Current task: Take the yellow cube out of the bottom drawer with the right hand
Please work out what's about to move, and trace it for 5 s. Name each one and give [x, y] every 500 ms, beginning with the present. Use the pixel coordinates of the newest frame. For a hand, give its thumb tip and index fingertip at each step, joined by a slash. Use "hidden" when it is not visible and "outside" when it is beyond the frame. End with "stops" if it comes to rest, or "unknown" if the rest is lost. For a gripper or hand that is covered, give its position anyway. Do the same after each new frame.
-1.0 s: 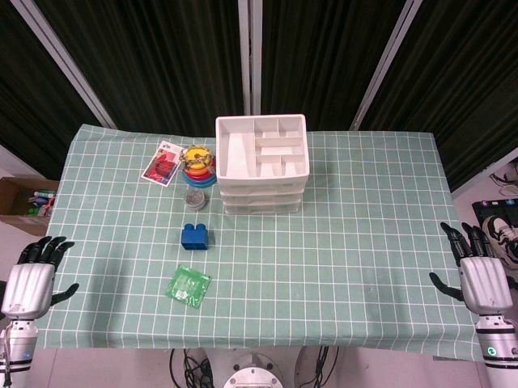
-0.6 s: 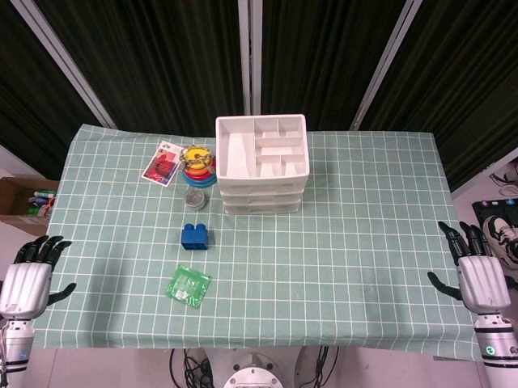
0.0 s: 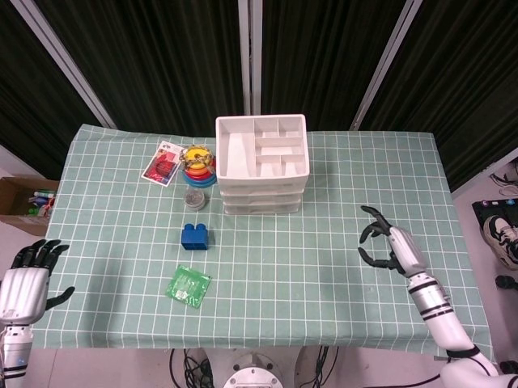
clear plastic drawer: [261, 197] [261, 197] [261, 197] [261, 197] [261, 197] [260, 197] [259, 200] [259, 202] [259, 202] [259, 203] [259, 213]
right robot hand: [359, 248]/[362, 207] [318, 257]/[298, 213] [287, 251]/[268, 209] [271, 250]/[254, 211] [268, 248]/[252, 210] [266, 248]/[249, 211] [269, 253]/[249, 216] [278, 261]/[255, 217] [293, 255]/[267, 210] [298, 252]/[270, 210] [301, 263]/[270, 223]

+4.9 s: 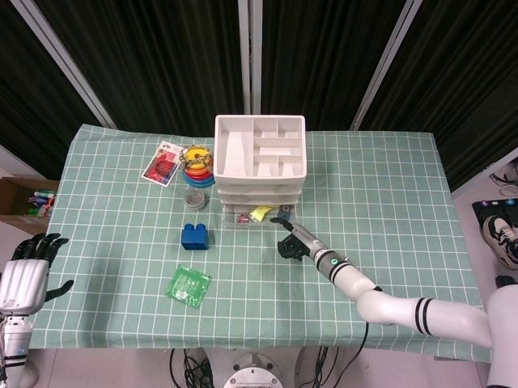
yellow cube: hidden hidden [274, 216] [274, 216] hidden hidden hidden [257, 218] [268, 252] [275, 273] [274, 267]
clear plastic drawer: [259, 211] [259, 220] [259, 226] stops
left robot hand: [73, 281]/[68, 239] [74, 281]/[69, 239] [72, 281]/[68, 239] [75, 284]/[71, 242] [70, 289]/[64, 247] [66, 292]/[59, 251] [63, 293]/[54, 253] [63, 291]/[54, 250] [66, 290]/[58, 249] stops
right robot hand: [300, 259]/[270, 220] [303, 272]/[270, 231] [305, 276]/[273, 233] [279, 253]/[258, 211] [268, 218]/[247, 205] [268, 220]/[250, 214] [270, 220]/[253, 215] [261, 224]/[243, 220] [272, 256]/[255, 247] [295, 274]/[275, 252] [315, 266]/[287, 230]

